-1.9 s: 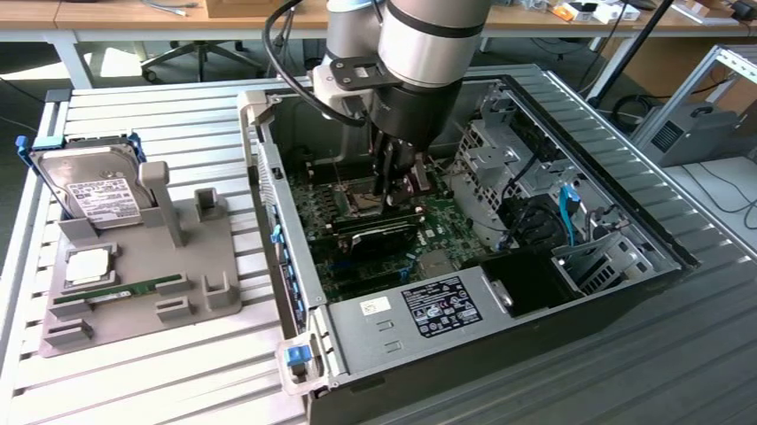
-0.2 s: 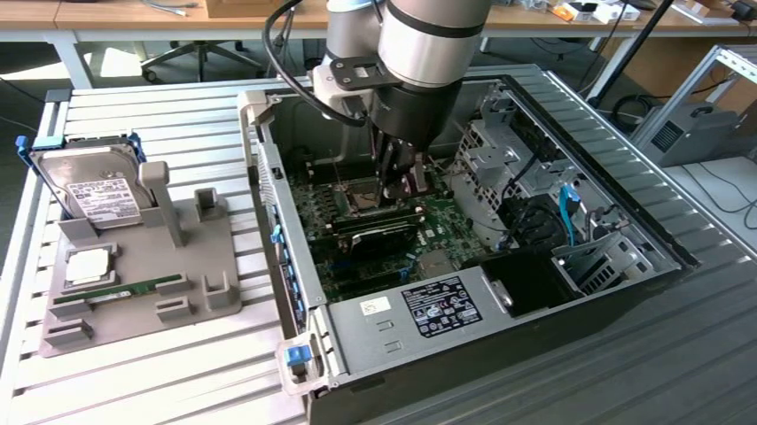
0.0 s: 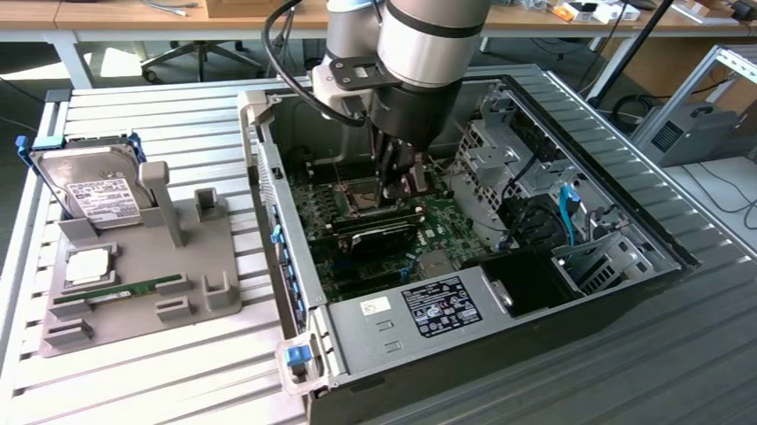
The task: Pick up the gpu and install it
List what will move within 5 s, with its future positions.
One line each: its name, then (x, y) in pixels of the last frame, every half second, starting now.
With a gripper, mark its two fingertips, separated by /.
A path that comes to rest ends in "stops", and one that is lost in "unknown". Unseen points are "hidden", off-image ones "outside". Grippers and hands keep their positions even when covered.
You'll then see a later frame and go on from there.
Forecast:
black robot gripper: (382, 204)/(380, 199) (376, 206)/(374, 201) (372, 211)/(369, 206) (368, 218)/(365, 214) (364, 221)/(362, 216) (361, 224)/(359, 220) (358, 228)/(356, 224) stops

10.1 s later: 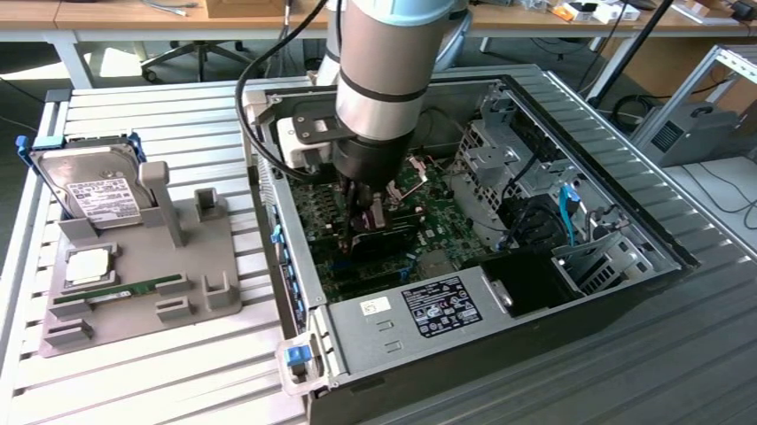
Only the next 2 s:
black robot gripper: (349, 236)/(347, 231) (349, 231)/(347, 226) (351, 229)/(349, 224) (356, 228)/(354, 223) (363, 226)/(360, 221)

